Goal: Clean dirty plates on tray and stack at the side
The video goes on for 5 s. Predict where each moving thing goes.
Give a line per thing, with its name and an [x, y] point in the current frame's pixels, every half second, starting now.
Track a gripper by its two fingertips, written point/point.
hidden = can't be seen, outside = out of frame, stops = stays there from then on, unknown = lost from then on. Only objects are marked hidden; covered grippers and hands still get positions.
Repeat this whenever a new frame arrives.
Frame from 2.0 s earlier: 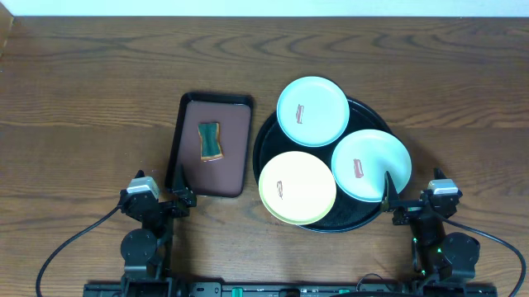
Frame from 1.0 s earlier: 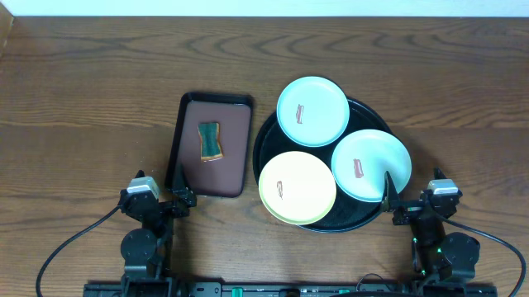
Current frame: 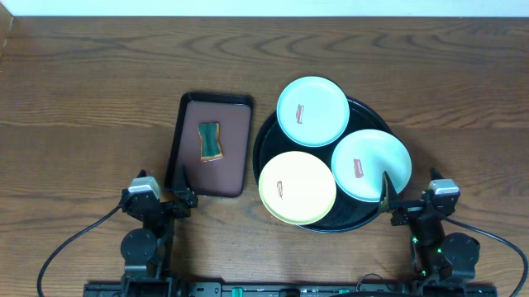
green and yellow sponge: [210, 141] [210, 141] [210, 141] [210, 141] [210, 141] [210, 141] [213, 148] [217, 158] [218, 159] [220, 159] [214, 157]
robot's left gripper: [146, 173]/[181, 167] [146, 156]/[184, 152] [164, 135]/[199, 125] [195, 158]/[217, 151] [212, 156]/[213, 156] [196, 127]/[219, 121] [213, 145]/[214, 145] [208, 154]/[218, 152] [222, 164]/[223, 164] [221, 179]/[222, 178] [189, 158]/[194, 156]
robot's right gripper: [385, 173]/[429, 169] [389, 161]/[436, 147] [366, 90]/[400, 92] [333, 105]/[363, 104] [311, 129]/[345, 116] [315, 125]/[350, 112] stops

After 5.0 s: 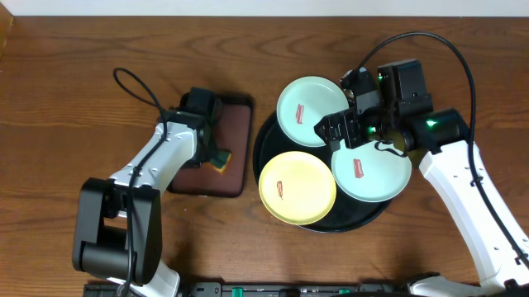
green and yellow sponge: [214, 157] [214, 158] [214, 158] [215, 158] [216, 145] [217, 138] [221, 127] [227, 107] [262, 94] [285, 106] [288, 103]
robot's left gripper: [189, 158]/[194, 156] [196, 165]/[222, 152] [197, 162]/[215, 141] [206, 159]/[209, 157] [202, 139]/[217, 137] [205, 133]/[220, 132] [211, 145]/[213, 145] [224, 104]/[226, 104] [260, 94]/[262, 94] [283, 102]/[285, 102] [287, 102]/[289, 102]
robot's right gripper: [316, 129]/[351, 116] [315, 127]/[351, 114] [315, 127]/[351, 114] [315, 128]/[351, 115] [315, 128]/[351, 115] [315, 128]/[351, 115] [324, 103]/[360, 92] [334, 92]/[355, 90] [342, 109]/[347, 109] [347, 118]/[348, 118] [342, 111]/[346, 111]

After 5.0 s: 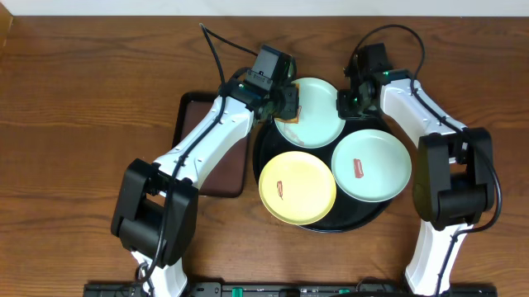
green and yellow sponge: [288, 103] [291, 101] [293, 98] [304, 114] [294, 124] [303, 115] [311, 106] [309, 116] [302, 121] [288, 117] [260, 113]
light blue plate: [310, 113] [311, 113] [312, 114] [314, 119] [315, 120] [315, 120] [316, 120] [316, 126] stops
light blue plate: [371, 165] [371, 165] [371, 165] [373, 167] [373, 168] [374, 169] [374, 170] [375, 174] stops
yellow plate: [298, 187] [298, 187] [298, 187] [298, 189] [298, 189] [298, 189] [298, 190] [300, 195] [301, 198] stops
robot's left gripper: [287, 102]/[289, 102] [287, 104]/[289, 104] [295, 99]/[296, 99] [305, 112]/[306, 112] [288, 125]/[290, 125] [303, 111]/[305, 111] [306, 104]/[308, 104] [289, 115]/[290, 115] [313, 130]/[314, 130] [282, 127]/[283, 127] [258, 108]/[260, 108]
robot's right gripper: [342, 111]/[346, 111] [342, 111]/[345, 111] [345, 118]/[345, 118] [348, 121]/[348, 121] stops

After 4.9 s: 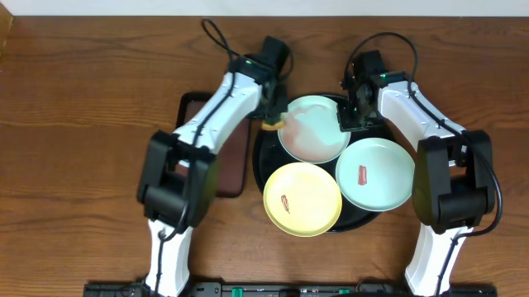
green and yellow sponge: [274, 112] [203, 116] [200, 155] stops
light blue plate: [314, 130] [313, 129] [312, 130] [310, 131] [308, 132] [285, 114] [235, 100] [214, 98] [221, 101] stops
robot's left gripper: [268, 110]/[269, 110] [200, 114]/[202, 113] [189, 146]/[206, 142] [133, 140]/[169, 125] [113, 152]/[151, 132] stops
robot's right gripper: [348, 124]/[348, 124] [346, 122]/[346, 122] [345, 121]/[345, 121] [335, 120]/[345, 119] [338, 122]/[338, 122] [317, 99]/[317, 99] [263, 79]/[263, 79] [242, 71]/[242, 71] [235, 78]/[235, 78] stops

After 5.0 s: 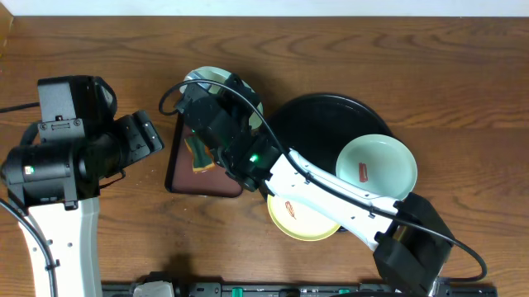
light blue plate: [222, 101] [221, 103] [221, 103] [241, 98] [360, 53] [450, 137] [472, 162] [469, 166] stops
light blue plate: [376, 171] [376, 171] [376, 171] [376, 171] [376, 171] [376, 171] [376, 171] [376, 171] [375, 161] [355, 137] [332, 127]
robot's right gripper: [235, 77]/[235, 77] [235, 79]/[235, 79] [236, 75]/[236, 75] [252, 82]/[252, 82] [400, 62]/[400, 62] [507, 166]/[507, 166] [500, 175]/[512, 198] [433, 145]/[449, 154] [418, 167]/[420, 168] [397, 142]/[397, 142] [360, 125]/[360, 125]

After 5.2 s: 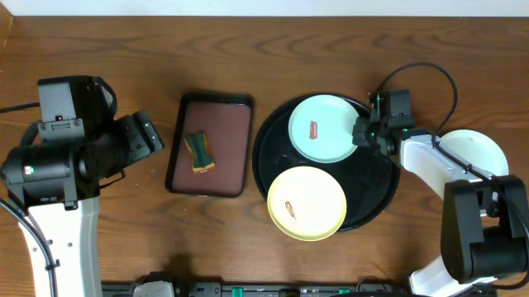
green and yellow sponge: [199, 153] [199, 153] [199, 153] [202, 151] [205, 148] [206, 148] [206, 149] [208, 151] [209, 153] [208, 155] [217, 135]
robot's left gripper: [112, 152]/[152, 132] [120, 142]/[155, 124] [189, 145]/[197, 141] [201, 155]/[202, 155] [211, 142]/[213, 142] [189, 142]/[201, 136] [200, 151]/[202, 150] [196, 155]/[209, 150] [198, 147]/[211, 141] [205, 152]/[206, 152] [224, 127]/[225, 126]
robot's right gripper: [357, 128]/[364, 129] [365, 116]/[381, 117] [362, 124]/[378, 124] [361, 125]/[376, 125] [361, 120]/[376, 120] [355, 114]/[373, 113] [354, 104]/[372, 102] [349, 115]/[365, 115] [349, 116]/[365, 115] [348, 117]/[366, 115] [347, 130]/[358, 130]

